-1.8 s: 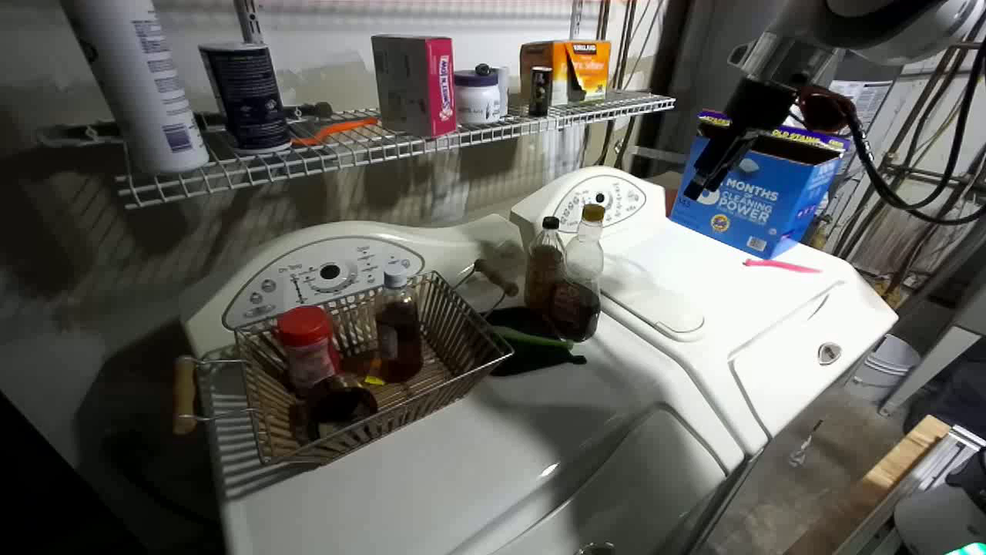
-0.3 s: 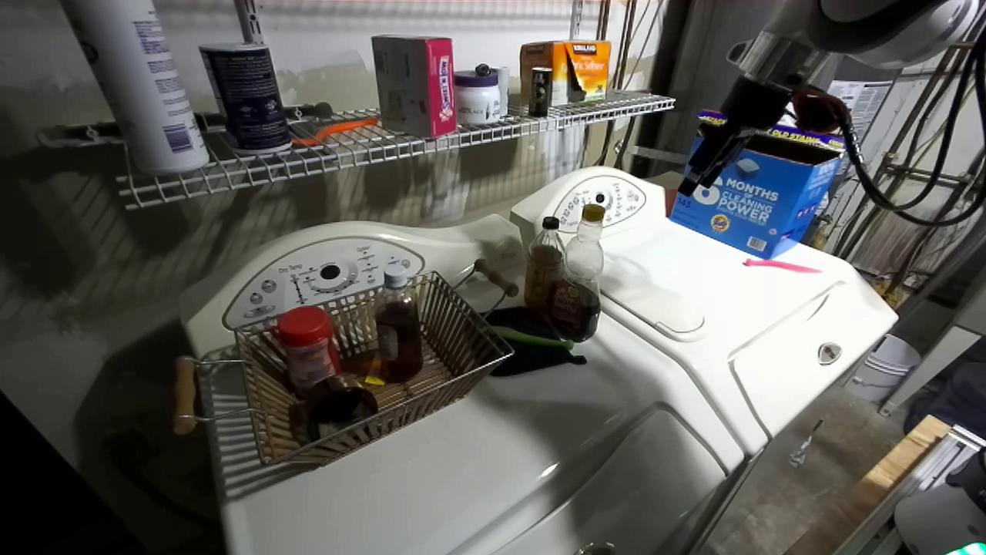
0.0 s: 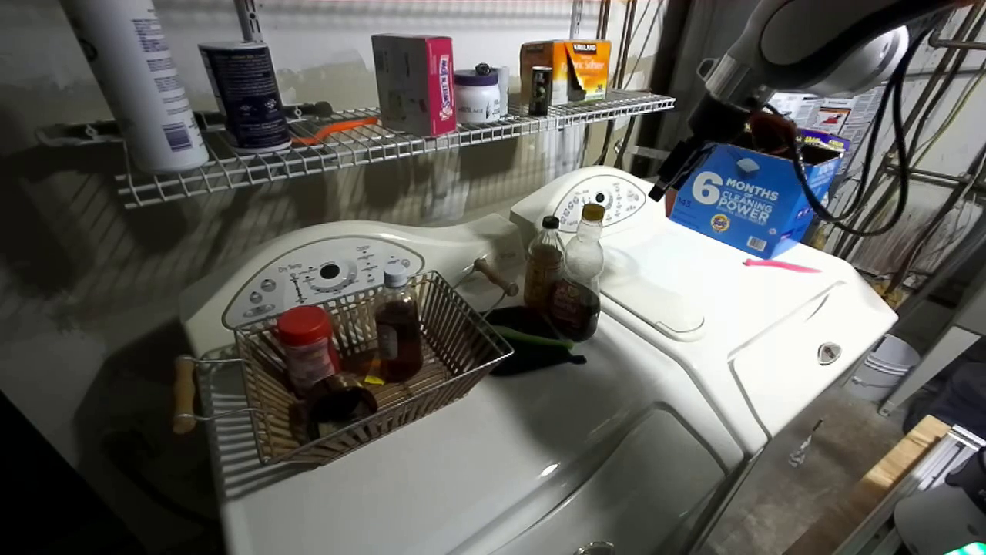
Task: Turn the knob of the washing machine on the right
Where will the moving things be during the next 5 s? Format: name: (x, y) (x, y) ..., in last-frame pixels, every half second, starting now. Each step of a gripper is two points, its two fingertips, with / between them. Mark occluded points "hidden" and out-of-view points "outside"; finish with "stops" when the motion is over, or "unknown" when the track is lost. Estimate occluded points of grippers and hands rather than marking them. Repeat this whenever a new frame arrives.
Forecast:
gripper: (675, 187)/(656, 197) (652, 192)/(631, 202) (651, 192)/(634, 199) (629, 199)/(623, 202) (622, 204)/(622, 204) (617, 210)/(617, 210) (617, 210)/(617, 210) (616, 213)/(616, 213) stops

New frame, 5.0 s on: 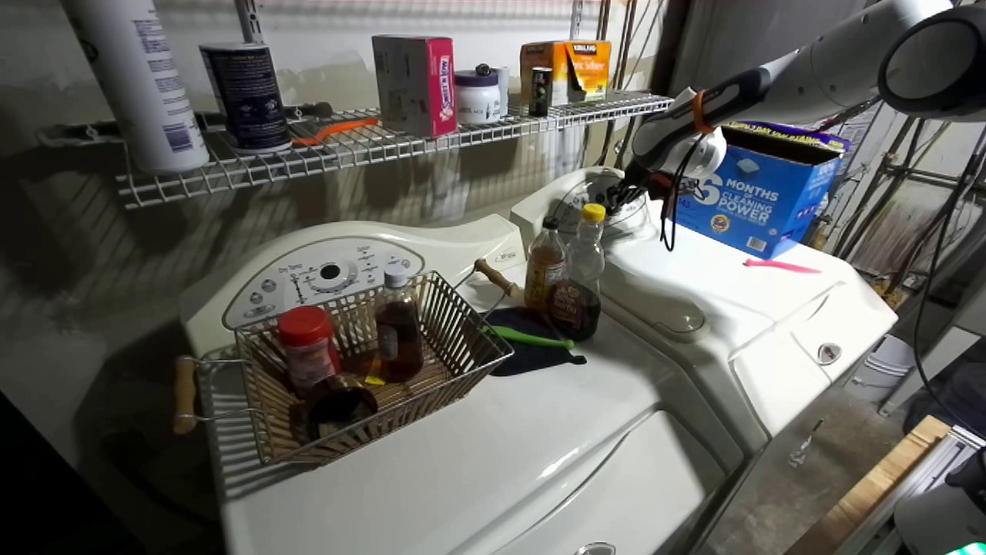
gripper: (609, 213)/(609, 213) (609, 213)/(609, 213) (610, 213)/(609, 213) (609, 213)/(609, 213) (609, 213)/(609, 213) (608, 214)/(608, 214) (608, 215)/(608, 215) (608, 215)/(608, 215) (607, 215)/(607, 215) (608, 215)/(608, 215) (634, 205)/(629, 207)

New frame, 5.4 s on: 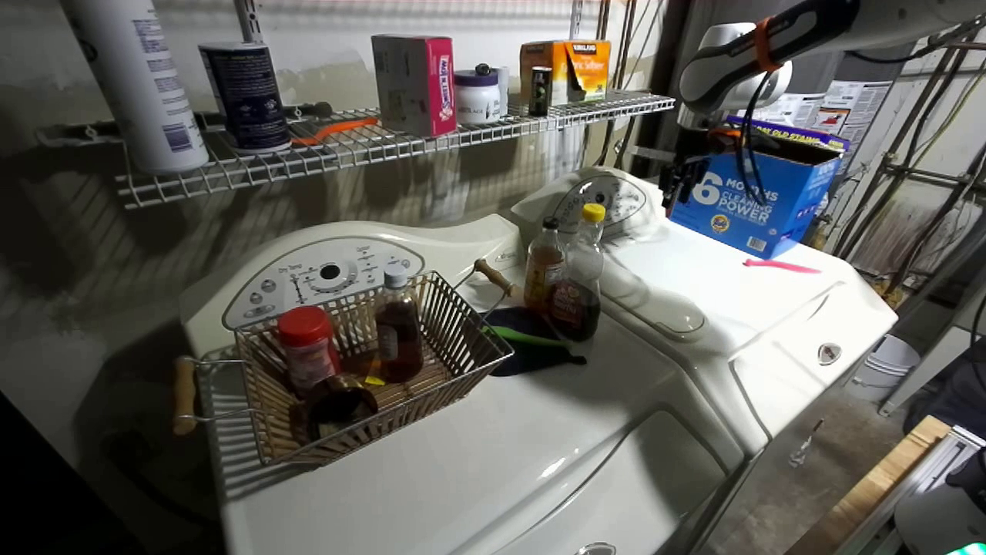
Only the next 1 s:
gripper: (683, 201)/(667, 207) (729, 177)/(707, 184) (739, 166)/(722, 173)

